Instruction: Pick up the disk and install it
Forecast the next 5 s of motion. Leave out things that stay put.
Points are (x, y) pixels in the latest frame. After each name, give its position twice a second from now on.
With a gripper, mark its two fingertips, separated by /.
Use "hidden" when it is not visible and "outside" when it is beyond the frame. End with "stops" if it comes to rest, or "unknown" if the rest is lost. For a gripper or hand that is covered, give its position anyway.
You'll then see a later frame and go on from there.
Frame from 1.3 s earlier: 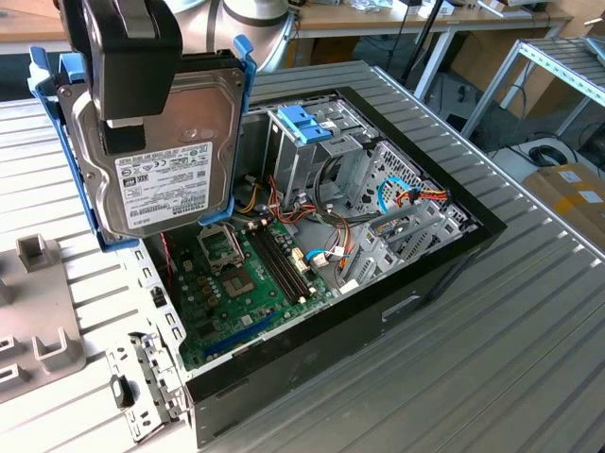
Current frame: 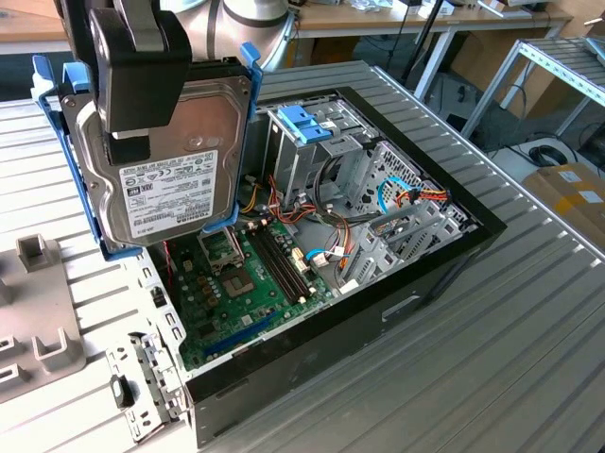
hard disk in blue caddy: (160, 159) (165, 159) (169, 159) (174, 160) (179, 160) (182, 160) (185, 160) (188, 160) (190, 160) (195, 159) (201, 158)
gripper: (126, 129)/(140, 160) (127, 133)/(142, 164) (132, 133)/(147, 165) (141, 132)/(156, 163) (147, 132)/(162, 162) (151, 131)/(166, 162) (155, 131)/(170, 161) (158, 130)/(173, 160) (160, 130)/(175, 160) (167, 129)/(183, 159) (170, 129)/(186, 158)

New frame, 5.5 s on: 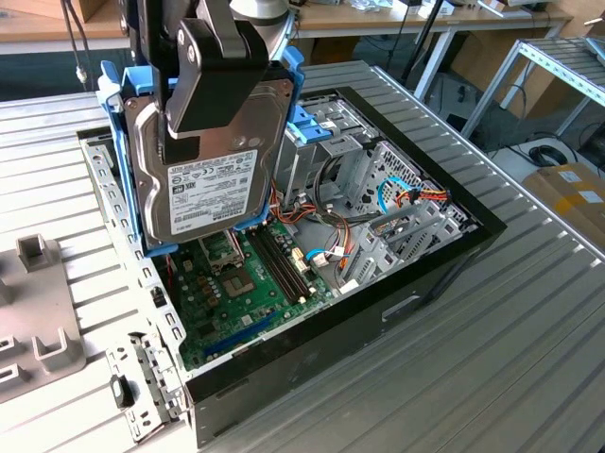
hard disk in blue caddy: (202, 158) (204, 158) (206, 158) (208, 159) (210, 159) (212, 160) (215, 160) (218, 160) (220, 160) (223, 160) (226, 160)
gripper: (173, 129)/(188, 158) (174, 129)/(190, 158) (175, 129)/(191, 158) (182, 129)/(198, 158) (183, 130)/(199, 159) (184, 130)/(200, 160) (185, 131)/(201, 161) (187, 132)/(203, 161) (189, 132)/(205, 162) (194, 132)/(211, 161) (198, 131)/(214, 160)

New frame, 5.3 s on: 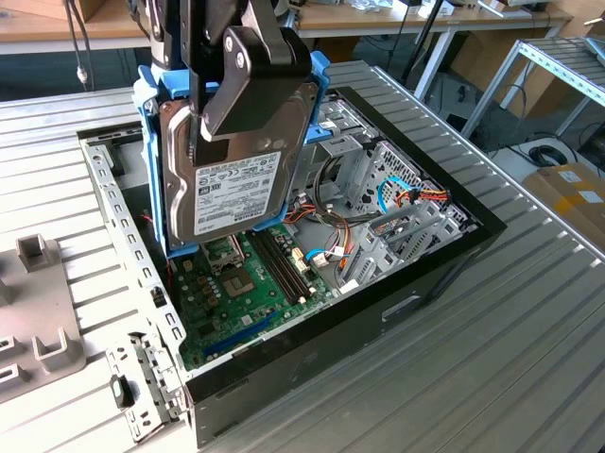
hard disk in blue caddy: (229, 160) (232, 159) (236, 159) (238, 159) (241, 158) (244, 157) (248, 157) (250, 157) (252, 157) stops
gripper: (200, 131)/(217, 160) (204, 130)/(221, 159) (207, 130)/(224, 159) (210, 130)/(227, 158) (213, 130)/(229, 158) (216, 129)/(233, 157) (220, 129)/(236, 157) (222, 129)/(239, 157) (225, 129)/(242, 156) stops

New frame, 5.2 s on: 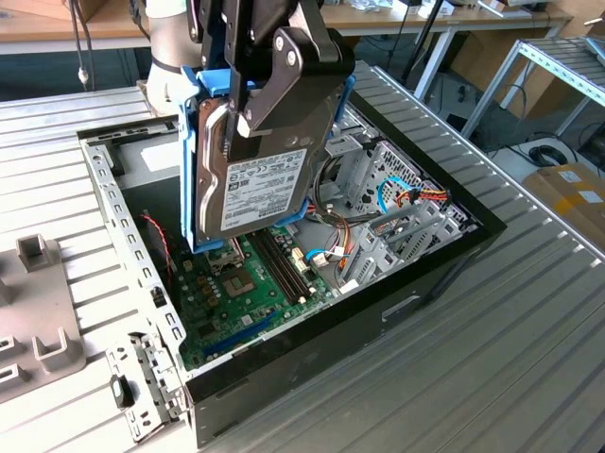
hard disk in blue caddy: (257, 156) (260, 156) (262, 155) (264, 155) (266, 155) (268, 155) (270, 154) (272, 154) (274, 154) stops
gripper: (230, 128)/(247, 156) (233, 128)/(250, 155) (235, 128)/(252, 155) (237, 128)/(255, 155) (239, 128)/(257, 155) (242, 128)/(259, 154) (244, 128)/(262, 154) (246, 127)/(264, 154) (249, 127)/(266, 154) (251, 127)/(269, 153) (254, 127)/(272, 153)

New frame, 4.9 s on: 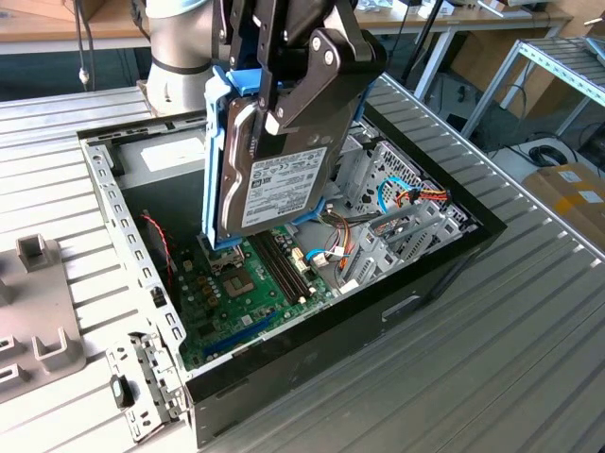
hard disk in blue caddy: (278, 154) (280, 153) (282, 153) (284, 153) (286, 152) (288, 152) (290, 152) (293, 151) (295, 151) (298, 151) (300, 151)
gripper: (253, 127)/(271, 153) (255, 127)/(273, 153) (258, 127)/(275, 152) (260, 126)/(278, 152) (262, 126)/(280, 152) (264, 126)/(282, 152) (266, 126)/(284, 151) (269, 126)/(287, 151) (271, 126)/(289, 151) (274, 125)/(293, 150) (277, 125)/(296, 150)

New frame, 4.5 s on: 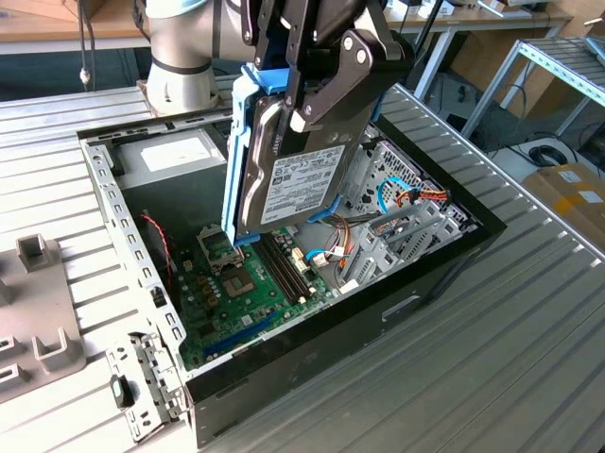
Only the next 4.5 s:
hard disk in blue caddy: (298, 151) (300, 151) (302, 151) (304, 150) (306, 150) (308, 150) (311, 149) (313, 149) (316, 149) (319, 148)
gripper: (274, 125)/(293, 150) (277, 125)/(296, 150) (280, 125)/(298, 150) (282, 125)/(301, 149) (284, 125)/(303, 149) (287, 124)/(305, 149) (289, 124)/(308, 148) (292, 124)/(311, 148) (295, 124)/(314, 148) (298, 124)/(316, 148)

